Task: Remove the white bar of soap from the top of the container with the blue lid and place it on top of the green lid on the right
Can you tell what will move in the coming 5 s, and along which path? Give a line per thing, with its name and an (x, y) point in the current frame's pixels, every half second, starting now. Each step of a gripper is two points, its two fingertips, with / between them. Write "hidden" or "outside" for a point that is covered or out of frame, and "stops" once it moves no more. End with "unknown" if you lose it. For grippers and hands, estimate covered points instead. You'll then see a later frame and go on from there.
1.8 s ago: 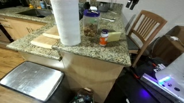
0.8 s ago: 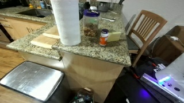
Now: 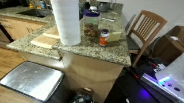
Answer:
white bar of soap: (93, 8) (93, 8) (93, 8) (93, 8) (93, 8) (93, 8) (93, 8) (92, 7) (90, 7) stops
gripper: outside outside (107, 0)/outside (100, 4)/outside (99, 6)/(88, 2) (99, 9)/(88, 5) (97, 9)/(90, 7) (95, 7)/(91, 6) (94, 4)/(94, 4) (98, 4)/(93, 3) outside

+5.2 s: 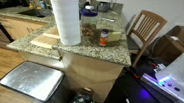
white bar of soap: (90, 8) (90, 8) (90, 8) (91, 8) (91, 6) hidden hidden (95, 8) hidden hidden hidden
gripper: outside (97, 2)/(90, 3) (95, 6)/(86, 7) (92, 8)/(86, 9) (92, 8)/(87, 8) outside outside (97, 8)/(93, 7) (97, 11)/(93, 9) (97, 16)/(93, 15) (95, 16)/(92, 15)

